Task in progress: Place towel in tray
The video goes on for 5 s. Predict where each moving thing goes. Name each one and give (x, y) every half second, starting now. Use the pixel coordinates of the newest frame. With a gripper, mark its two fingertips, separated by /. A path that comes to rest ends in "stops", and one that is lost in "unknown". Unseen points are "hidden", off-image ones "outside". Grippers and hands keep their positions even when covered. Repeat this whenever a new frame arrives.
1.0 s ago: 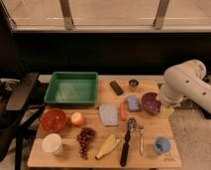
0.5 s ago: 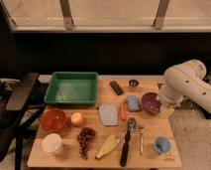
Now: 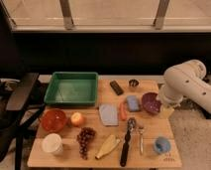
robot's right gripper: (162, 120)/(157, 100) (162, 120)/(157, 100) (162, 120)/(157, 100) (159, 118)/(154, 98) (138, 117)/(130, 99) (124, 117)/(115, 101) (123, 119)/(114, 102) (113, 122)/(106, 106) (113, 123)/(106, 108) (113, 125)/(106, 111) (111, 125)/(107, 114)

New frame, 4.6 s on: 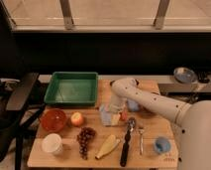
light blue towel: (109, 115) (108, 115) (108, 115) (106, 107) (107, 97) (101, 92) (98, 89) (93, 88) (81, 87) (78, 88) (79, 91)
robot's right gripper: (112, 126)/(106, 112) (111, 124)/(107, 115) (109, 118)/(108, 117) (108, 109)/(107, 108) (109, 100)/(109, 98) (103, 92)/(103, 91) (102, 92)/(101, 90) (96, 90)/(95, 89) (83, 88)/(82, 87) (82, 93)/(78, 85) (84, 98)/(76, 82)

